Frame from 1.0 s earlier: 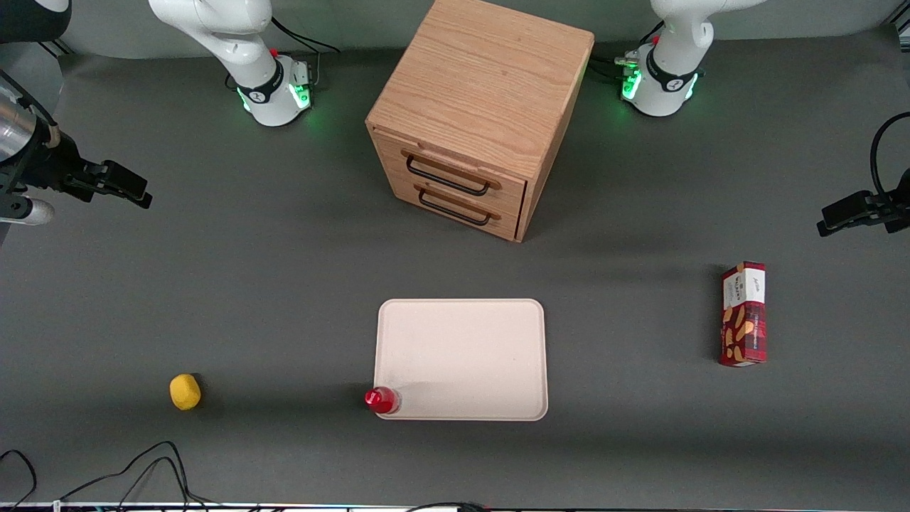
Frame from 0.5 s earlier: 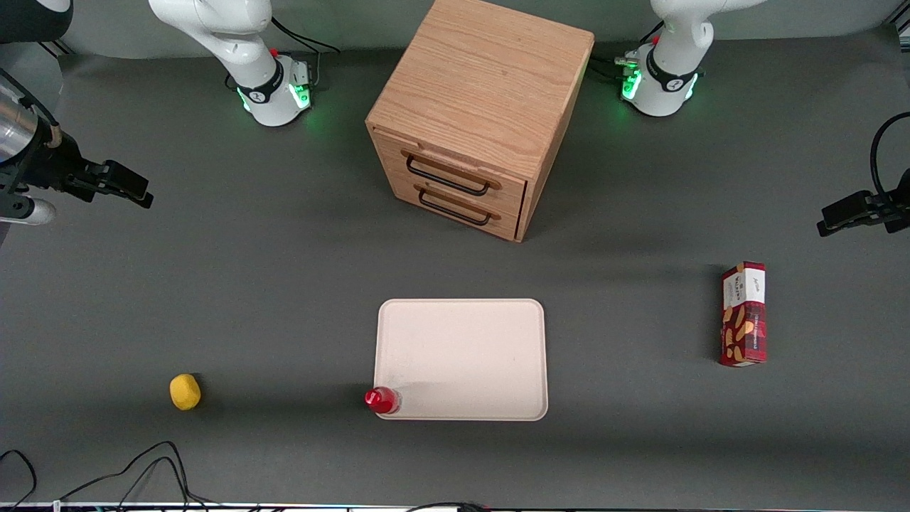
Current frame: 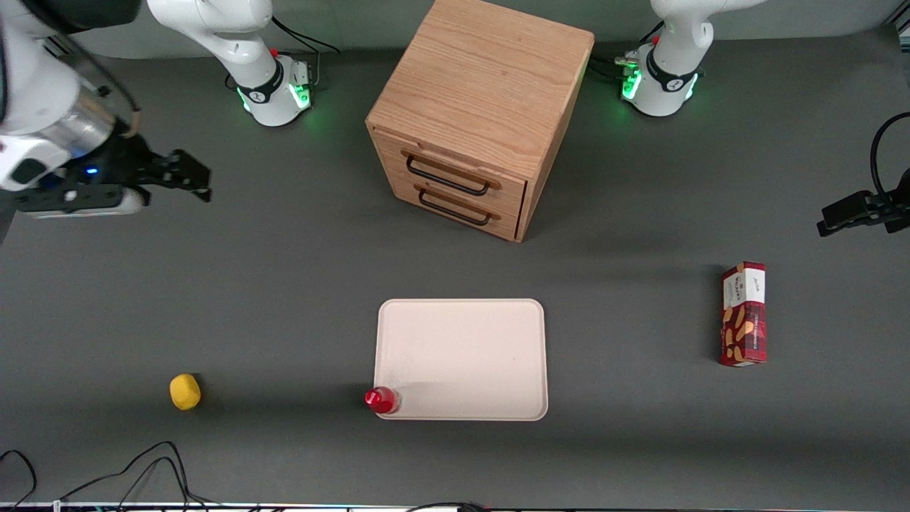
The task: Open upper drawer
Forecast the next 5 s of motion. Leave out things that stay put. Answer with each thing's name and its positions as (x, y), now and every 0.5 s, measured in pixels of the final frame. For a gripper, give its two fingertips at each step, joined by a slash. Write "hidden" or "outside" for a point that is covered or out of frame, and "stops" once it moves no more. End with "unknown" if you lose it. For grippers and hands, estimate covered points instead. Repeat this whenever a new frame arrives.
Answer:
upper wooden drawer: (478, 112) (478, 112) (478, 112) (478, 112) (478, 112) (478, 112) (478, 112) (475, 118) (470, 130) (464, 145) (457, 159)
gripper: (149, 197)/(206, 194) (267, 200)/(321, 181) (373, 180)/(417, 149) (415, 186)/(444, 144) (424, 198)/(440, 154) (428, 206)/(441, 163) (430, 215)/(442, 173) (430, 225)/(442, 183) (422, 235)/(435, 193) (415, 253)/(430, 211) (409, 267)/(425, 225)

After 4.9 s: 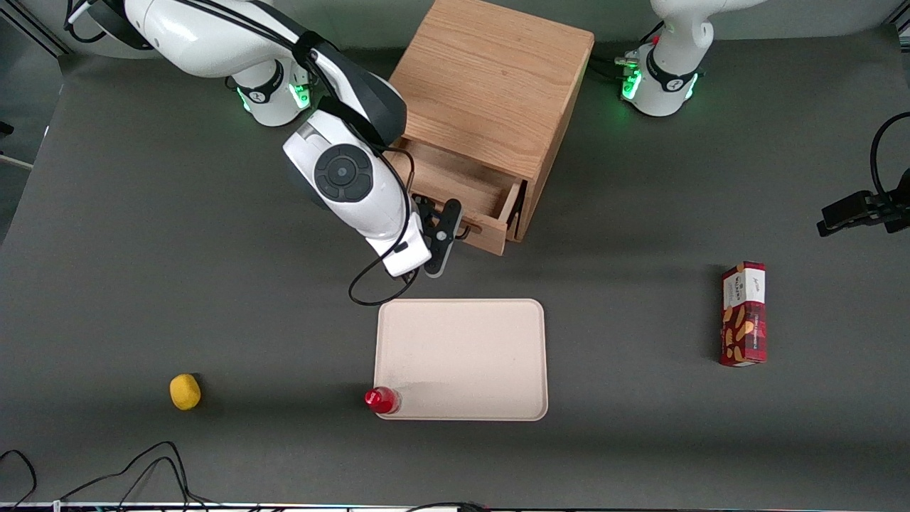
upper wooden drawer: (459, 155) (451, 171) (446, 183) (439, 196) (437, 203) (434, 209) (432, 212) stops
gripper: (410, 264)/(426, 222) (400, 281)/(416, 239) (390, 297)/(408, 254) (386, 309)/(404, 266) (381, 317)/(400, 274) (379, 322)/(398, 279) (377, 326)/(397, 283) (377, 329)/(397, 285) (378, 332)/(398, 289) (340, 348)/(371, 303) (215, 321)/(264, 282)

